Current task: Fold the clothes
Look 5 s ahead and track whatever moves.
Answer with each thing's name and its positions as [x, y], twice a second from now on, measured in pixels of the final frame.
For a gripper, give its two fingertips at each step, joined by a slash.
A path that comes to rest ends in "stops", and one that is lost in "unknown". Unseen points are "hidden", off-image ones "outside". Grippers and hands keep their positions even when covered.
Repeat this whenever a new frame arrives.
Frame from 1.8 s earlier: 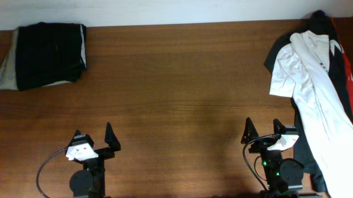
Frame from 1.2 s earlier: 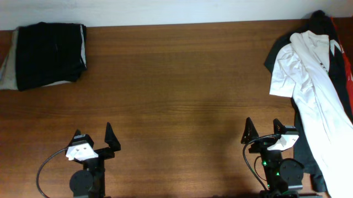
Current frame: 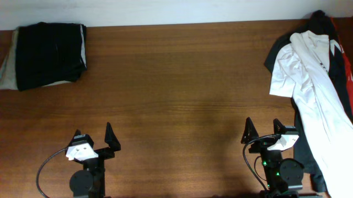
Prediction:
white t-shirt with robot print: [320, 106] [320, 106] [320, 106] [320, 106] [320, 106] [320, 106] [320, 106] [320, 106] [320, 106] [320, 106] [302, 99]
robot's right gripper: [249, 119]/[274, 120] [249, 119]/[274, 120] [249, 119]/[274, 120] [249, 119]/[274, 120] [241, 120]/[261, 119] [279, 70]/[311, 77] [298, 45]/[328, 48] [280, 65]/[298, 65] [283, 64]/[291, 64] [286, 64]/[286, 64] [300, 20]/[300, 20]

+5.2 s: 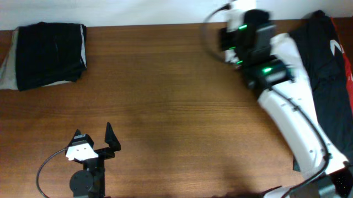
white t-shirt with robot print: [295, 96] [202, 118] [202, 118] [202, 118] [202, 118] [202, 118] [202, 118] [202, 118] [202, 118] [184, 119] [155, 120]
robot's left gripper: [80, 131]/[108, 124] [80, 131]/[108, 124] [80, 131]/[108, 124] [100, 121]/[128, 127] [111, 104]/[135, 109] [104, 117]/[125, 108] [91, 122]/[114, 113] [89, 131]/[107, 125] [102, 128]/[106, 126] [80, 114]/[80, 114] [45, 130]/[45, 130]
robot's right gripper: [225, 18]/[225, 18] [112, 71]/[137, 58] [259, 59]/[289, 66] [262, 64]/[291, 72] [262, 64]/[291, 72] [262, 64]/[291, 72] [262, 64]/[291, 72] [262, 64]/[291, 72] [262, 64]/[291, 72] [262, 64]/[291, 72] [263, 54]/[291, 62]

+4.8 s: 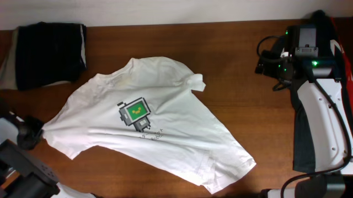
white t-shirt with robot print: [154, 120] [156, 120] [156, 120] [154, 118] [171, 84] [170, 79] stops
robot's left gripper: [43, 133]/[43, 133] [56, 125]/[57, 124] [62, 120]/[62, 120] [62, 120]/[62, 120] [71, 115]/[71, 115] [97, 103]/[97, 103] [97, 105]/[97, 105] [96, 106]/[97, 105] stops
robot's right gripper: [262, 64]/[291, 72] [250, 98]/[277, 106] [225, 149]/[245, 154] [232, 148]/[233, 148] [269, 63]/[269, 64] [241, 70]/[261, 81] [232, 99]/[248, 100] [230, 95]/[242, 96] [235, 62]/[235, 62] [231, 75]/[254, 80] [227, 90]/[243, 93]

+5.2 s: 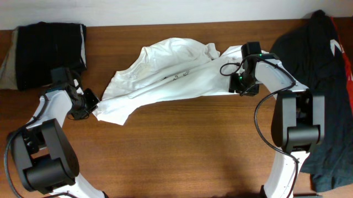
white t-shirt with robot print: [170, 76] [169, 78] [166, 95] [178, 142] [172, 98] [169, 81] stops
robot's left gripper: [95, 108]/[96, 106] [96, 105]/[96, 105] [53, 82]/[53, 82] outside [76, 14]/[76, 14] [91, 48]/[112, 37] [63, 76]/[91, 62] [74, 114]/[100, 101] [102, 157]/[126, 145] [116, 144]/[117, 144] [117, 144]/[117, 144]
robot's right gripper: [231, 91]/[241, 93] [245, 83]/[245, 83] [290, 83]/[290, 83] [344, 68]/[344, 68] [251, 22]/[253, 23] [250, 44]/[276, 51] [258, 53]/[287, 63] [256, 70]/[285, 78] [269, 67]/[293, 76] [264, 75]/[278, 81] [245, 100]/[254, 104]

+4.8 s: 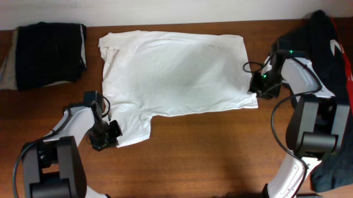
white t-shirt with robot print: [169, 80] [172, 85] [174, 89] [176, 93] [176, 87] [176, 82] [176, 82] [172, 86] [167, 90] [163, 94] [159, 97]
robot's left gripper: [117, 144]/[117, 144] [117, 144]/[117, 144] [116, 148]/[116, 148] [106, 147]/[106, 147] [105, 106]/[105, 106] [106, 80]/[107, 80] [101, 95]/[110, 91] [121, 113]/[121, 113] [99, 129]/[99, 129] [86, 129]/[106, 113] [107, 118]/[112, 115]
robot's right gripper: [248, 92]/[256, 95] [249, 103]/[260, 108] [254, 110]/[254, 110] [270, 111]/[271, 111] [267, 88]/[268, 88] [258, 89]/[258, 89] [255, 78]/[272, 85] [247, 96]/[247, 96] [252, 106]/[252, 106] [248, 85]/[273, 94] [246, 85]/[271, 94]

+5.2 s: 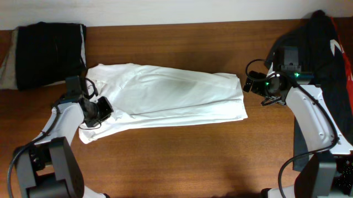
white t-shirt with robot print: [158, 98] [158, 98] [158, 98] [158, 98] [158, 98] [158, 98] [158, 98] [159, 97] [161, 97] [170, 97] [180, 96]
robot's left gripper: [110, 114]/[110, 114] [110, 94]/[110, 94] [100, 85]/[116, 78] [99, 99]/[121, 90] [99, 99]/[121, 90] [99, 99]/[121, 90] [99, 96]/[120, 86] [109, 98]/[127, 91] [148, 116]/[148, 116] [141, 104]/[144, 104] [122, 112]/[130, 111]
robot's right gripper: [246, 85]/[271, 94] [246, 86]/[270, 95] [239, 90]/[262, 98] [226, 106]/[241, 111] [226, 107]/[240, 112] [232, 106]/[234, 107] [235, 90]/[236, 90] [229, 84]/[250, 91] [230, 100]/[230, 100] [235, 105]/[235, 105] [261, 110]/[261, 110]

